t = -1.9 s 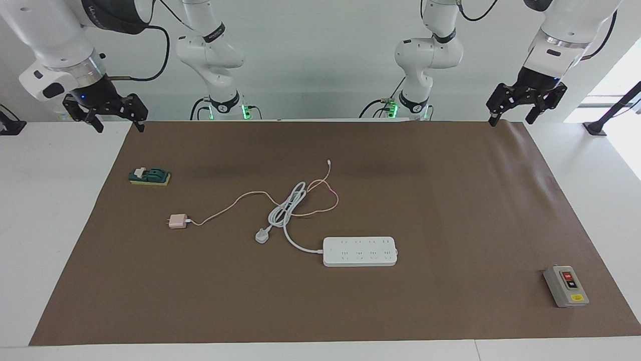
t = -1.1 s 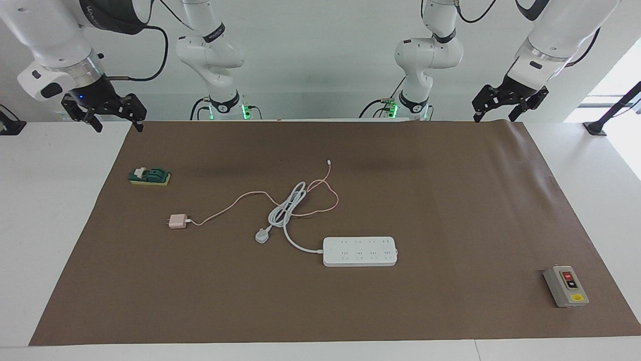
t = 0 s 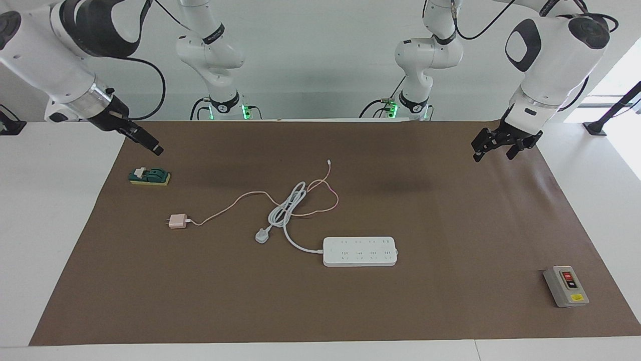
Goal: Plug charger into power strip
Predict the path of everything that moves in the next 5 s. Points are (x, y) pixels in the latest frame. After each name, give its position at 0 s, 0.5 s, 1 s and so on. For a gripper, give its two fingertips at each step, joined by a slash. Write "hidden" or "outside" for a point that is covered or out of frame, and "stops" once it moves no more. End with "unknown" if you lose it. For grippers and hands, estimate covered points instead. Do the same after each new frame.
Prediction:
pink charger with cable: (178, 221) (178, 221) (178, 221) (178, 221) (178, 221) (178, 223) (179, 225) (193, 221) (229, 211) (277, 201) (320, 196)
robot's left gripper: (478, 158)/(508, 156) (456, 167)/(478, 172) (421, 161)/(429, 173) (393, 157)/(391, 174) (375, 170)/(372, 188) (359, 175)/(353, 191) (356, 178)/(352, 193) stops
robot's right gripper: (138, 140)/(159, 152) (160, 185)/(158, 207) (176, 204)/(170, 228) (176, 209)/(171, 231) (179, 215)/(173, 237) (182, 218)/(178, 235) (184, 222)/(181, 234) (198, 221)/(197, 233) (234, 202)/(233, 216) (281, 199)/(280, 214) (327, 191)/(328, 205)

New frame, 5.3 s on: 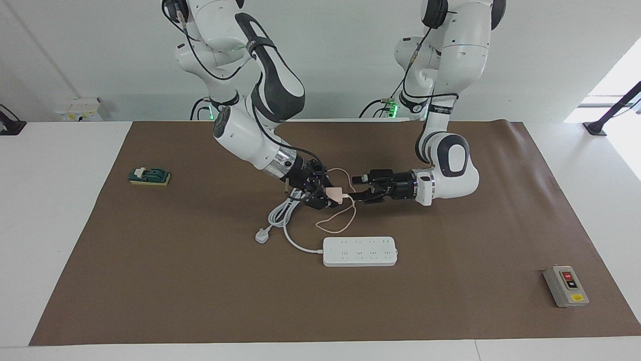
pink charger with cable: (334, 195) (343, 191) (349, 189) (351, 189) (356, 190) (382, 189) (430, 170) (460, 153) (474, 151) (471, 156) (447, 173)
robot's left gripper: (355, 182)/(351, 197) (355, 181)/(352, 198) (356, 182)/(352, 198) (350, 185)/(349, 194) (350, 187)/(349, 193) (379, 188)/(380, 193) (427, 173)/(434, 175) (459, 148)/(467, 147) (470, 153)/(476, 150) (474, 160)/(477, 153) (455, 178)/(453, 169)
robot's right gripper: (335, 191)/(335, 205) (346, 186)/(347, 200) (350, 185)/(352, 199) (351, 185)/(353, 199) (350, 185)/(352, 201) (344, 184)/(344, 209) (311, 190)/(308, 216) (267, 186)/(268, 210) (211, 178)/(226, 193) (161, 169)/(190, 174) (125, 147)/(161, 145)

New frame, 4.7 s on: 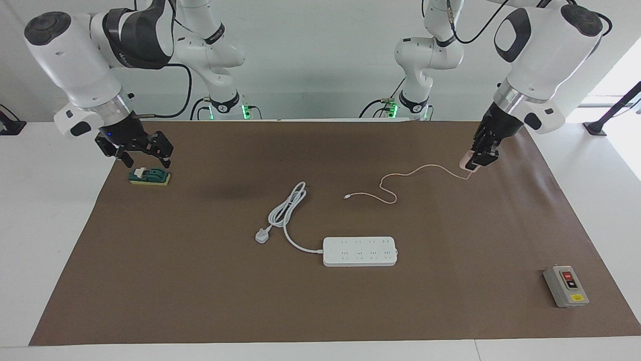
pink charger with cable: (470, 161) (428, 182) (400, 206) (393, 220) (394, 227) (392, 232) (389, 234) stops
robot's left gripper: (471, 167)/(471, 159) (430, 189)/(428, 180) (399, 217)/(397, 208) (395, 225)/(393, 216) (399, 237)/(397, 228) (396, 239)/(394, 230) (393, 240)/(391, 231) stops
robot's right gripper: (133, 165)/(167, 166) (119, 138)/(156, 135) (119, 139)/(156, 136) (117, 132)/(155, 129) stops

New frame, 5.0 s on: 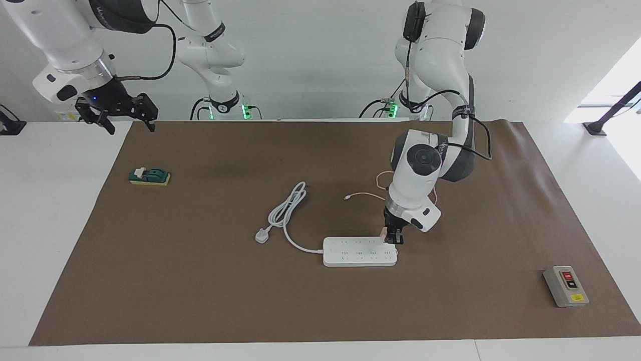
robot's left gripper: (389, 241)/(388, 232) (389, 241)/(387, 232) (388, 243)/(387, 234) (388, 243)/(387, 234) (388, 243)/(387, 234) (388, 243)/(387, 234) (387, 244)/(387, 235) (390, 249)/(388, 231) (412, 240)/(408, 212) (466, 209)/(470, 185) (522, 160)/(542, 145)

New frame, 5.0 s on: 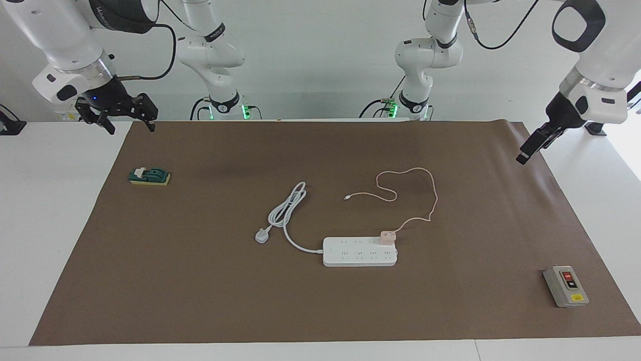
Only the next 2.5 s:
robot's left gripper: (522, 160)/(542, 145) (524, 128)/(550, 119) (497, 129)/(527, 124) (488, 130)/(518, 126) (487, 128)/(520, 128) (493, 135)/(527, 135)

